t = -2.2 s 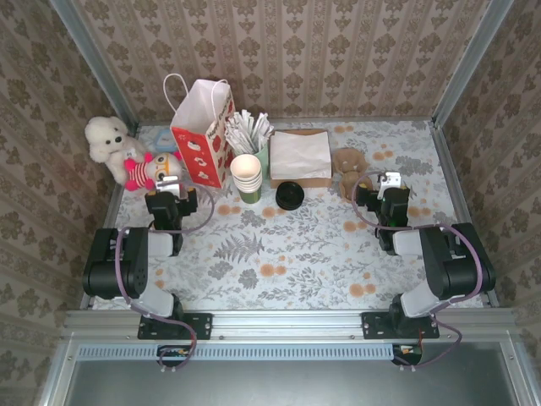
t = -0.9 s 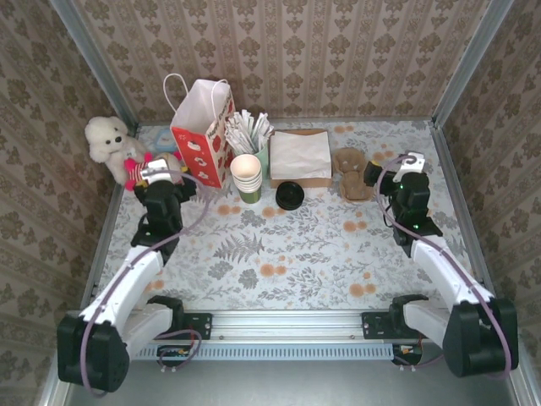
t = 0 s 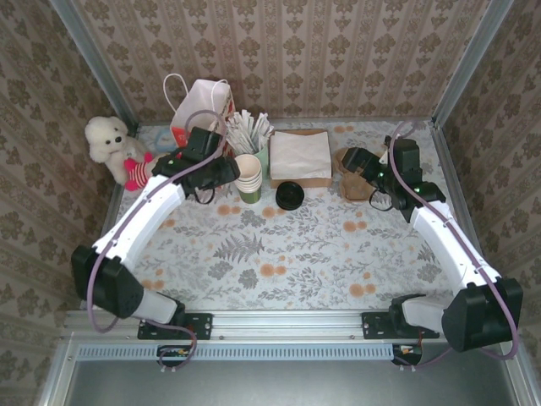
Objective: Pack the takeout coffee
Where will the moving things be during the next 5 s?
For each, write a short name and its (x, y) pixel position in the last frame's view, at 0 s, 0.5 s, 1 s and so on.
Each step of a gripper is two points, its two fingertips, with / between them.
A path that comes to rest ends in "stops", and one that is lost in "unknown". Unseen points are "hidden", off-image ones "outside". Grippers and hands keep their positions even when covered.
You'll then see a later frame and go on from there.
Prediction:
green paper cup: (248, 172) (249, 172) (246, 163) (243, 155) (250, 165) (268, 201) (272, 222) (277, 223) (281, 226) (286, 229) (289, 229)
black cup lid: (290, 195) (290, 195) (290, 195) (290, 195) (290, 195) (290, 195) (289, 195) (288, 195) (291, 192) (303, 185) (314, 181)
robot's left gripper: (216, 177)/(232, 171) (231, 173)/(237, 171) (233, 171)/(234, 171) (229, 158)/(229, 158) (217, 144)/(217, 144) (253, 194)/(253, 194) (260, 210)/(260, 210) (264, 213)/(264, 213) (268, 215)/(268, 215) (274, 220)/(276, 220) (276, 215)/(282, 218)
robot's right gripper: (348, 157)/(372, 171) (349, 163)/(374, 177) (351, 164)/(376, 178) (346, 163)/(372, 175) (321, 173)/(344, 183) (300, 192)/(316, 195) (297, 193)/(308, 192) (297, 193)/(303, 192) (304, 187)/(308, 187) (319, 182)/(323, 182) (328, 184)/(332, 184)

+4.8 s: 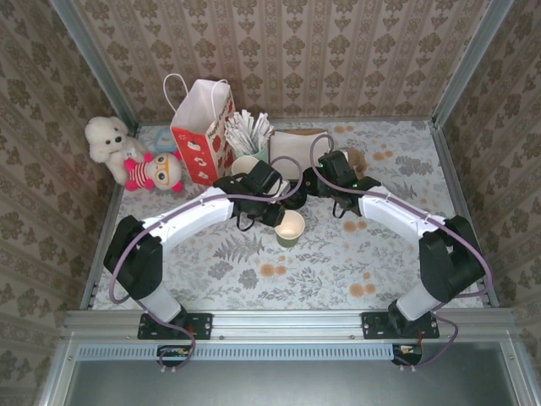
black cup lid: (314, 181) (313, 180) (308, 178) (306, 174) (305, 170) (305, 166) (310, 164) (312, 164) (310, 160) (306, 150) (291, 157)
robot's left gripper: (275, 217)/(279, 219) (272, 210)/(286, 216) (271, 185)/(297, 193) (277, 170)/(292, 171) (287, 166)/(288, 167) (291, 165)/(292, 166) (298, 162)/(300, 162) (300, 162)/(301, 162) (291, 163)/(301, 170) (232, 146)/(255, 151) (230, 149)/(253, 150)
robot's right gripper: (326, 181)/(330, 181) (328, 181)/(332, 181) (318, 173)/(322, 173) (312, 166)/(316, 166) (307, 166)/(321, 166) (309, 176)/(334, 169) (312, 173)/(323, 169) (315, 170)/(321, 167) (321, 165)/(324, 163) (319, 144)/(322, 141) (305, 147)/(307, 144)

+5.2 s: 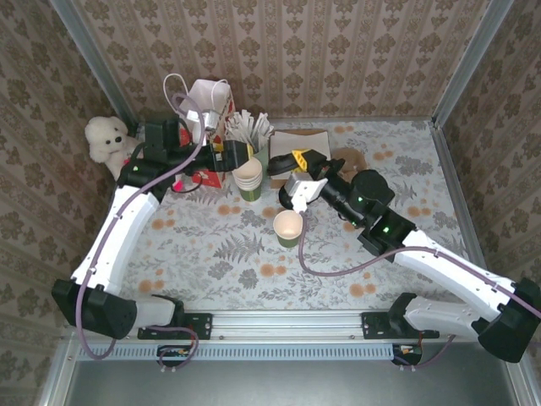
black cup lid: (283, 164) (261, 182) (255, 191) (255, 191) (255, 190) (254, 189) (251, 185) (247, 179) (252, 195) (270, 209) (288, 220)
robot's left gripper: (231, 151)/(251, 151) (244, 155)/(254, 161) (243, 174)/(250, 181) (246, 179)/(251, 185) (247, 182)/(250, 186) (246, 181)/(246, 181) (242, 174)/(243, 175) (233, 171)/(233, 171) (239, 192)/(239, 192) (258, 207)/(258, 207) (277, 217)/(277, 217)
robot's right gripper: (292, 156)/(294, 152) (262, 180)/(262, 178) (257, 186)/(257, 185) (257, 186)/(257, 185) (257, 186)/(257, 185) (254, 185)/(254, 184) (259, 181)/(256, 167) (295, 194)/(314, 160) (309, 191)/(338, 195) (306, 208)/(331, 216) (313, 220)/(335, 231)

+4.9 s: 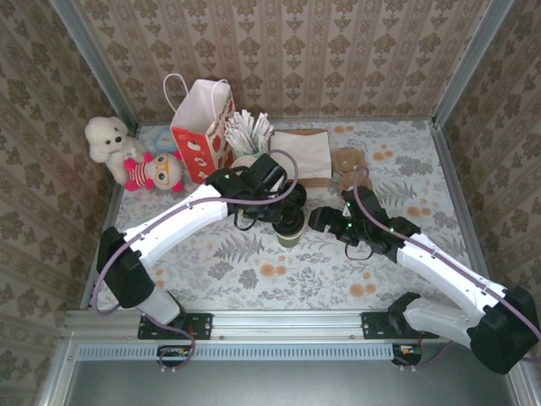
robot's left gripper: (276, 215)/(277, 215) (276, 220)/(276, 220) (276, 220)/(276, 220) (277, 220)/(277, 220) (279, 216)/(280, 217) (279, 219)/(279, 219) (281, 218)/(281, 218) (280, 221)/(280, 221) (286, 217)/(286, 217) stops
robot's right gripper: (311, 220)/(333, 230) (305, 222)/(325, 232) (306, 226)/(323, 234) (303, 225)/(319, 232) (302, 226)/(317, 233) (302, 227)/(316, 235) (304, 228)/(317, 235) (304, 229)/(316, 237) (312, 222)/(325, 233) (314, 219)/(322, 227) (311, 220)/(319, 228)

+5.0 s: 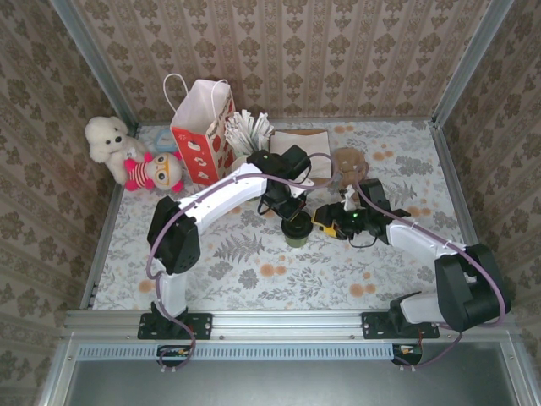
robot's left gripper: (290, 217)/(290, 217) (289, 219)/(289, 219) (288, 217)/(288, 217) (289, 218)/(289, 218) (286, 215)/(286, 215) (284, 217)/(289, 218) (278, 212)/(289, 213) (267, 219)/(278, 217) (272, 223)/(283, 220) (275, 223)/(284, 221) (272, 216)/(284, 213)
robot's right gripper: (311, 220)/(319, 228) (310, 221)/(316, 227) (307, 217)/(315, 224) (306, 211)/(325, 223) (303, 216)/(322, 229) (297, 219)/(315, 231) stops

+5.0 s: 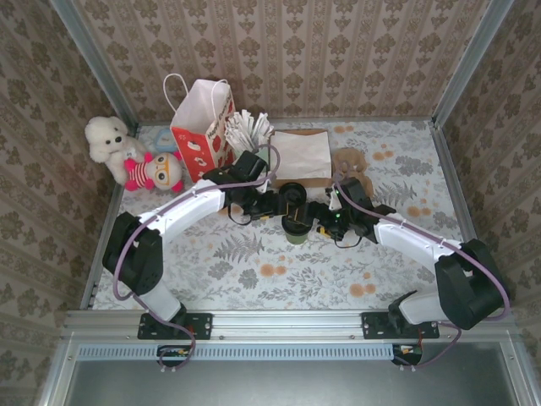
green paper cup: (297, 228) (297, 228) (297, 228) (297, 228) (299, 228) (307, 228) (327, 225) (369, 212) (392, 192) (392, 174) (384, 158)
black cup lid: (297, 222) (297, 222) (297, 222) (297, 222) (299, 223) (307, 223) (327, 220) (371, 206) (394, 187) (394, 168) (386, 151)
robot's left gripper: (272, 216)/(284, 214) (259, 212)/(280, 208) (238, 224)/(266, 218) (242, 231)/(271, 225) (244, 230)/(272, 225) (246, 230)/(274, 225) (246, 222)/(273, 216) (243, 204)/(270, 199) (227, 198)/(254, 189) (220, 199)/(247, 189) (218, 196)/(245, 187)
robot's right gripper: (297, 219)/(317, 230) (297, 215)/(319, 226) (291, 215)/(318, 224) (286, 218)/(314, 226) (285, 222)/(314, 228) (288, 222)/(312, 227) (314, 219)/(336, 226) (363, 201)/(384, 213) (391, 183)/(411, 197) (386, 162)/(404, 176) (375, 146)/(392, 159)

